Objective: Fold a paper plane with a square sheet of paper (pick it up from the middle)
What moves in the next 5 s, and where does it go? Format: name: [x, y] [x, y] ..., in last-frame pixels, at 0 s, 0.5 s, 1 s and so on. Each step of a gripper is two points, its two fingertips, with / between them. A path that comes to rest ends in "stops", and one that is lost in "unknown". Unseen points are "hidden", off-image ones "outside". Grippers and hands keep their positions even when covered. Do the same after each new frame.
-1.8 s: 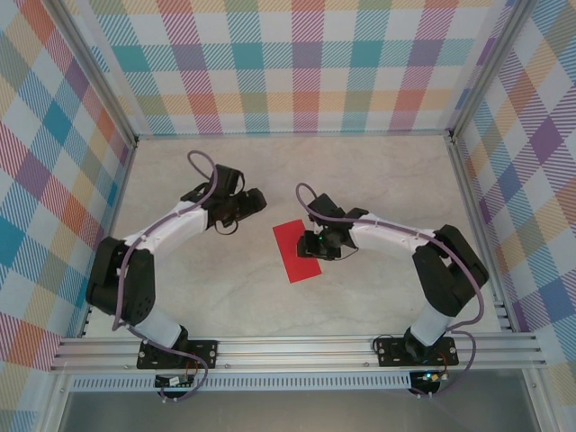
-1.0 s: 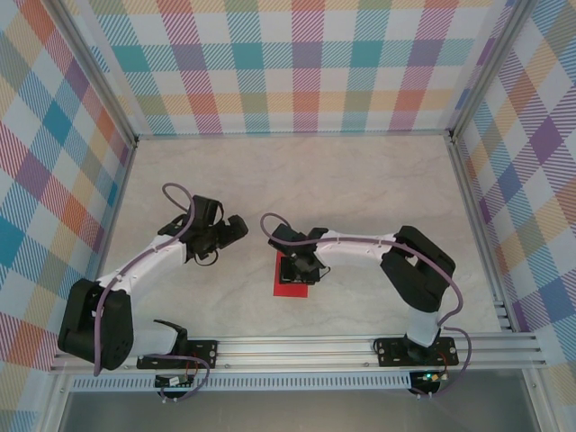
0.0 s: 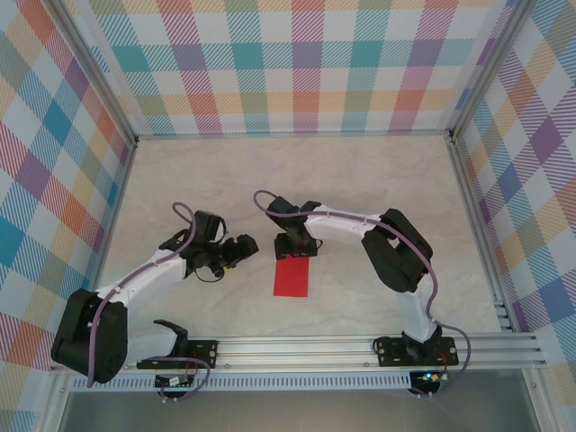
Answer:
robot's left gripper: [236, 264]/[256, 251] [259, 282]/[276, 272] [269, 292]/[283, 283] [273, 291]/[285, 284] [273, 292]/[286, 285] [277, 290]/[287, 284] [279, 282]/[288, 277] [282, 278]/[285, 276] [281, 271]/[281, 271] stops
robot's right gripper: [284, 255]/[304, 253] [288, 253]/[305, 253] [289, 252]/[305, 254] [289, 252]/[305, 254] [290, 252]/[305, 254] [290, 252]/[305, 254] [290, 252]/[305, 254] [289, 251]/[304, 253] [297, 246]/[313, 248] [295, 252]/[309, 255] [295, 261]/[302, 262]

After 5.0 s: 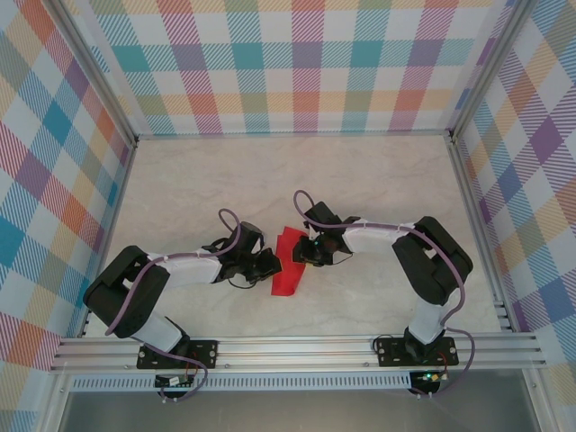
robot's left gripper: [279, 270]/[280, 269] [281, 270]/[285, 268] [284, 274]/[290, 271] [287, 274]/[289, 273] [278, 257]/[279, 257] [286, 266]/[287, 265] [294, 267]/[296, 267] [293, 267]/[300, 264] [289, 275]/[296, 272] [296, 277]/[301, 274] [297, 269]/[303, 266]
robot's right gripper: [295, 261]/[302, 262] [296, 253]/[305, 255] [301, 262]/[307, 264] [300, 259]/[304, 260] [297, 254]/[301, 255] [298, 256]/[302, 257] [307, 269]/[310, 270] [309, 273]/[311, 274] [309, 273]/[311, 274] [308, 273]/[310, 274] [308, 268]/[312, 270]

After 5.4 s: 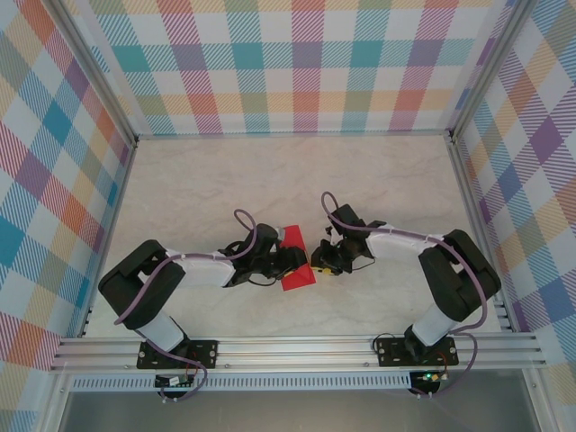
robot's right gripper: [313, 267]/[319, 270] [310, 262]/[318, 264] [304, 259]/[307, 260] [305, 259]/[306, 259] [304, 259]/[305, 259] [304, 258]/[305, 258] [303, 258]/[304, 258] [302, 257]/[303, 257] [300, 255]/[305, 256] [307, 249]/[310, 249] [304, 271]/[304, 272]

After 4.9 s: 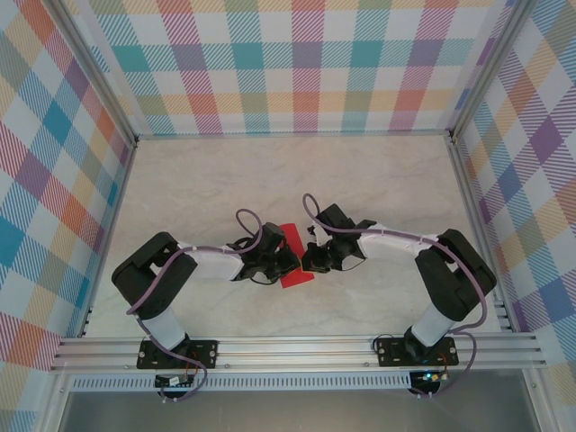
robot's left gripper: [297, 267]/[298, 266] [297, 267]/[298, 266] [297, 267]/[298, 266] [296, 266]/[298, 265] [286, 260]/[287, 258] [267, 250]/[269, 249] [286, 254]/[288, 253] [288, 259]/[289, 258] [285, 260]/[286, 259] [284, 260]/[285, 259] [290, 260]/[292, 259]

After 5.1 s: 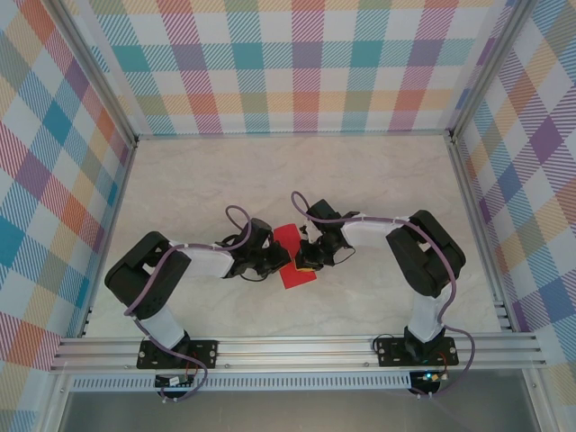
red folded paper: [292, 256] [292, 256] [292, 256] [292, 256] [292, 256] [292, 256] [292, 256] [292, 256] [291, 255] [269, 235] [223, 227]
robot's left gripper: [288, 262]/[290, 261] [288, 261]/[289, 261] [287, 261]/[288, 260] [287, 261]/[288, 260] [287, 260]/[290, 258] [284, 259]/[290, 255] [281, 264]/[291, 257] [284, 263]/[292, 257] [287, 258]/[288, 257] [270, 237]/[270, 237] [232, 224]/[232, 224]
robot's right gripper: [297, 269]/[299, 269] [297, 269]/[299, 270] [303, 273]/[305, 273] [315, 278]/[317, 278] [314, 266]/[319, 266] [300, 253]/[304, 253] [302, 255]/[305, 255] [302, 254]/[306, 254] [304, 251]/[308, 251] [321, 234]/[344, 238] [337, 236]/[363, 243]

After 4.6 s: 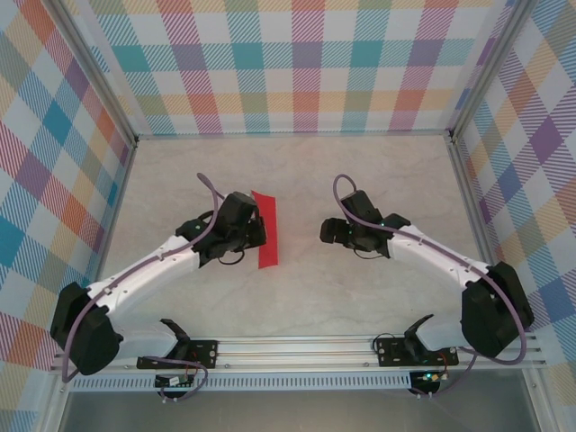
red folded paper: [264, 229] [213, 226] [232, 229] [251, 232] [260, 235] [262, 238] [264, 238] [267, 239] [271, 242] stops
robot's left gripper: [262, 233]/[262, 233] [230, 226]/[230, 226] [240, 231]/[240, 232] [263, 238]/[269, 240] [277, 225]/[299, 227] [235, 242]/[257, 233] [251, 239]/[261, 234] [260, 245]/[268, 241] [262, 242]/[271, 236] [258, 235]/[268, 229] [258, 235]/[268, 229]
robot's right gripper: [326, 233]/[351, 238] [337, 236]/[364, 243] [343, 238]/[370, 247] [348, 242]/[375, 253] [342, 242]/[369, 253] [295, 246]/[318, 253] [286, 244]/[307, 251] [292, 247]/[312, 254] [293, 251]/[311, 260] [287, 256]/[304, 264] [286, 259]/[290, 261]

